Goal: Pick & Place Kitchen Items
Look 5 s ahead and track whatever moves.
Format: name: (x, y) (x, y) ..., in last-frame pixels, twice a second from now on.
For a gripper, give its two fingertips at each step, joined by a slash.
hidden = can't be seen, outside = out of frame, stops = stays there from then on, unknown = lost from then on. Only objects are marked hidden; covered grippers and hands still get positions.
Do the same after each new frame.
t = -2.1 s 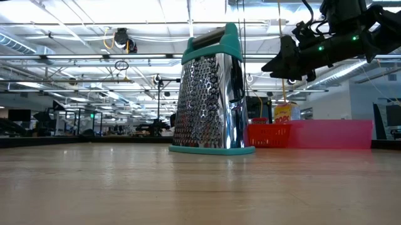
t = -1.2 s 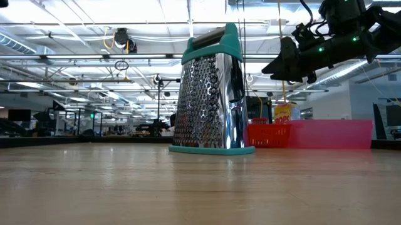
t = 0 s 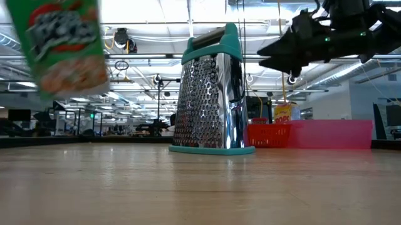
green Apple Jacks cereal box: (60, 39) (154, 11) (205, 9) (211, 9) (208, 8) (206, 6) (228, 5) (257, 17) (279, 38) (300, 62) (317, 80)
robot's right gripper: (258, 55)/(260, 64) (274, 20)/(265, 35) outside/(272, 4) outside/(249, 4) outside/(229, 5) outside outside (277, 4)/(277, 4) (293, 28)/(293, 28) (312, 47)/(312, 47) (331, 71)/(331, 71)

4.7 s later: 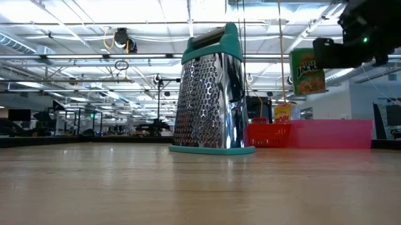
green Apple Jacks cereal box: (308, 71) (323, 86) (320, 97) (313, 106) (309, 111) (304, 118) (301, 124) stops
robot's right gripper: (318, 62)/(318, 62) (337, 76)/(337, 76) (329, 89)/(329, 89) (325, 102)/(325, 102) (319, 107)/(319, 107) (310, 114)/(310, 114) (302, 112)/(307, 112) (289, 108)/(297, 109) (285, 86)/(292, 88) (281, 64)/(286, 67) (281, 55)/(284, 59)

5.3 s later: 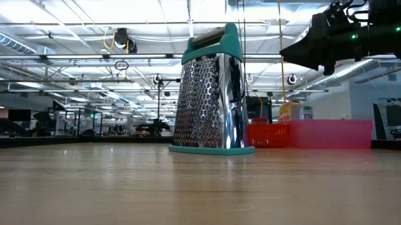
purple Raisin Bran cereal box: hidden hidden hidden hidden hidden hidden hidden hidden (213, 1) (230, 0) (231, 0)
robot's right gripper: (281, 54)/(284, 59) (281, 54)/(284, 59) (281, 55)/(284, 59) (281, 56)/(284, 60) (281, 56)/(284, 61) (281, 57)/(284, 61) (279, 46)/(280, 51) (293, 20)/(286, 29) (294, 5)/(282, 17) outside/(261, 3) outside

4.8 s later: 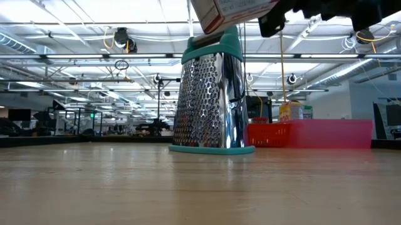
purple Raisin Bran cereal box: (230, 0) (233, 0) (206, 0) (205, 0) (212, 0) (214, 0) (221, 0) (242, 0) (276, 2) (294, 16) (306, 41)
robot's right gripper: outside outside outside outside outside outside outside outside outside (297, 10)/(295, 13) (307, 48)/(310, 48)

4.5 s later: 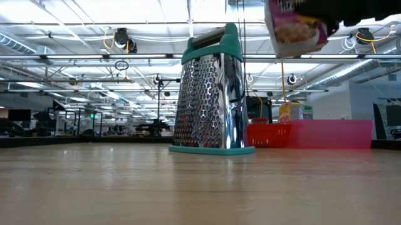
purple Raisin Bran cereal box: (294, 16) (306, 41) (318, 67) (330, 93) (326, 102) (323, 111) (321, 117) (320, 118) (319, 120) (319, 123) (321, 124)
robot's right gripper: (297, 10)/(295, 13) (307, 48)/(310, 48) (317, 66)/(321, 65) (327, 85)/(331, 85) (328, 97)/(332, 97) (326, 104)/(330, 104) (320, 109)/(326, 109) (317, 109)/(328, 108) (313, 107)/(324, 107) (311, 94)/(324, 92) (300, 83)/(313, 83)

